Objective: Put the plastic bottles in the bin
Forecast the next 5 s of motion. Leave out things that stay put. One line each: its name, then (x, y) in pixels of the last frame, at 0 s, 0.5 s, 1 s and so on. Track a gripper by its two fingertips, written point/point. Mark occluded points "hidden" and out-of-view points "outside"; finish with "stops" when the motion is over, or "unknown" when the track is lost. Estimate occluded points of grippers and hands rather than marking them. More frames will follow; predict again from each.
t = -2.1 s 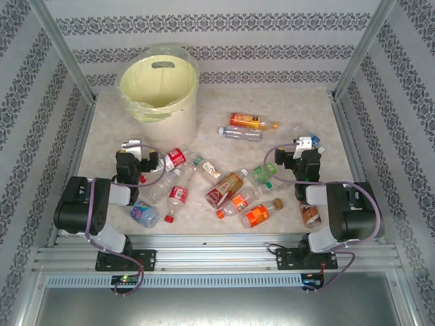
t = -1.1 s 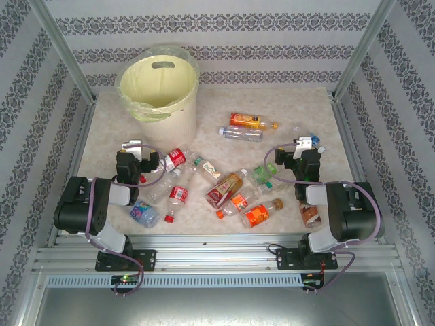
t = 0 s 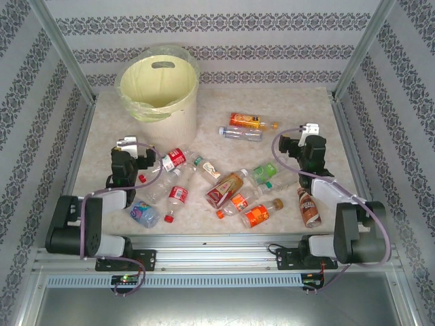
robot's left gripper: (124, 146)/(148, 146) (131, 139)/(156, 137) (182, 143)/(201, 148) (193, 136)/(213, 144) (191, 138)/(211, 149) (191, 138)/(212, 149) (193, 139)/(214, 151) (195, 140)/(216, 153) (195, 140)/(216, 154) (195, 141)/(216, 154) (195, 139)/(216, 149)
robot's right gripper: (286, 136)/(310, 138) (273, 134)/(297, 138) (251, 140)/(273, 137) (239, 136)/(259, 128) (237, 133)/(254, 121) (238, 138)/(253, 128) (238, 140)/(253, 129) (239, 138)/(254, 127) (240, 147)/(253, 137) (242, 145)/(250, 140) (241, 142)/(251, 139)

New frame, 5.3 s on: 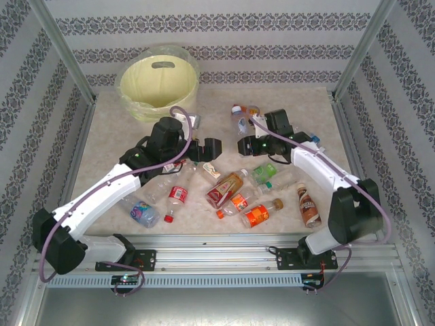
clear bottle with white cap: (242, 129) (232, 137) (232, 143) (231, 143) (222, 125) (191, 89) (168, 74) (165, 78) hidden hidden hidden
robot's left gripper: (199, 141)/(221, 145) (213, 139)/(233, 137) (225, 134)/(238, 131) (228, 133)/(237, 131) (220, 114)/(229, 113) (178, 70)/(190, 68) (157, 62)/(171, 62) (157, 75)/(170, 76) (158, 93)/(170, 94) (161, 102)/(174, 103) (158, 103)/(178, 104)
robot's right gripper: (239, 147)/(248, 146) (231, 154)/(238, 152) (230, 161)/(236, 159) (228, 162)/(237, 159) (232, 158)/(246, 151) (247, 145)/(265, 138) (253, 145)/(272, 138) (249, 148)/(267, 142) (246, 150)/(264, 144) stops

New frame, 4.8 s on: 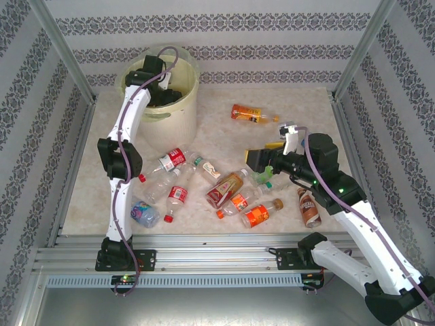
blue-label bottle with white cap: (306, 137) (306, 137) (306, 137) (306, 137) (306, 137) (306, 137) (306, 138) (305, 139) (303, 139) (300, 137) (297, 135)
robot's left gripper: (159, 103)/(176, 104) (156, 96)/(179, 96) (150, 79)/(175, 80) (189, 113)/(206, 123) (212, 135)/(223, 148) (214, 136)/(227, 150) (214, 138)/(228, 152) (217, 142)/(231, 157) (217, 145)/(232, 161) stops
robot's right gripper: (246, 152)/(264, 147) (250, 152)/(271, 150) (270, 153)/(293, 160) (284, 156)/(305, 168) (284, 142)/(306, 149) (281, 122)/(303, 122) (289, 131)/(311, 128) (296, 134)/(319, 134) (291, 147)/(311, 148) (286, 150)/(302, 150) (289, 145)/(304, 147)

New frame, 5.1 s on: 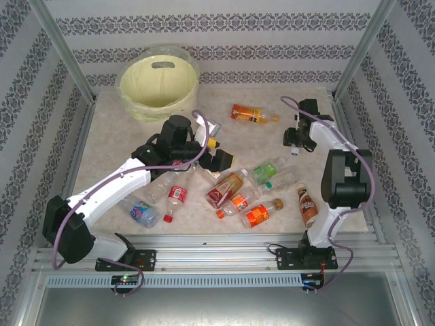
blue-label bottle with white cap: (296, 134) (274, 138) (250, 141) (226, 144) (223, 144) (223, 142) (212, 126) (192, 97) (174, 77) (165, 80) (167, 86)
robot's left gripper: (220, 145)/(235, 158) (214, 137)/(227, 140) (218, 135)/(229, 137) (221, 135)/(230, 135) (222, 133)/(226, 132) (223, 132)/(226, 131) (217, 121)/(222, 122) (192, 81)/(203, 84) (165, 61)/(178, 63) (158, 69)/(171, 71) (162, 84)/(174, 86)
robot's right gripper: (289, 143)/(303, 144) (258, 137)/(272, 137) (227, 151)/(237, 148) (215, 158)/(224, 153) (213, 156)/(222, 152) (213, 161)/(225, 154) (235, 164)/(249, 153) (254, 154)/(271, 143) (257, 158)/(275, 146) (258, 160)/(276, 148) (258, 161)/(277, 151)

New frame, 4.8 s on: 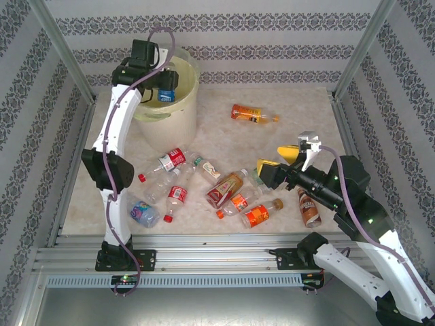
orange-label bottle with gold cap: (261, 213) (261, 213) (261, 213) (261, 213) (261, 213) (261, 213) (259, 213) (260, 216) (260, 215) (257, 198) (253, 184)
robot's left gripper: (161, 78)/(173, 80) (163, 91)/(178, 94) (159, 89)/(182, 92) (151, 77)/(176, 81) (197, 121)/(212, 134) (225, 158)/(234, 175) (232, 165)/(241, 184) (231, 165)/(241, 184) (231, 165)/(241, 184) (233, 170)/(243, 185) (237, 174)/(249, 185)
robot's right gripper: (258, 161)/(277, 150) (256, 158)/(276, 150) (255, 156)/(276, 152) (267, 160)/(291, 164) (277, 183)/(296, 191) (275, 199)/(290, 211) (270, 200)/(283, 213) (267, 198)/(276, 210) (272, 196)/(277, 203) (271, 181)/(276, 187) (263, 159)/(267, 164)

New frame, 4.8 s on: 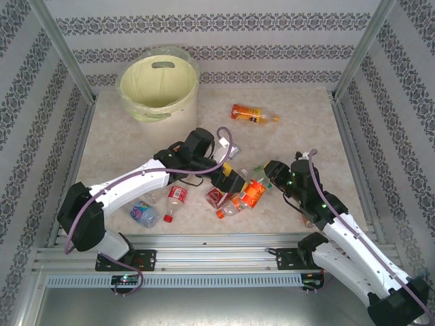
orange-label bottle with gold cap: (256, 189) (249, 178) (247, 173) (244, 169) (238, 145) (213, 99) (185, 71) (164, 74) hidden hidden hidden
robot's left gripper: (235, 174)/(246, 186) (239, 178)/(250, 186) (242, 181)/(248, 185) (240, 175)/(246, 180) (234, 156)/(241, 162) (208, 108)/(220, 114) (168, 76)/(183, 82) (154, 87)/(168, 91) (147, 97)/(165, 99) (145, 90)/(170, 92) (175, 87)/(199, 94)
robot's right gripper: (267, 166)/(272, 170) (258, 153)/(262, 157) (258, 150)/(262, 155) (258, 148)/(270, 157) (262, 151)/(280, 146) (268, 144)/(289, 128) (271, 146)/(292, 129) (272, 145)/(296, 134) (271, 148)/(295, 143) (269, 158)/(293, 157) (284, 165)/(308, 173)

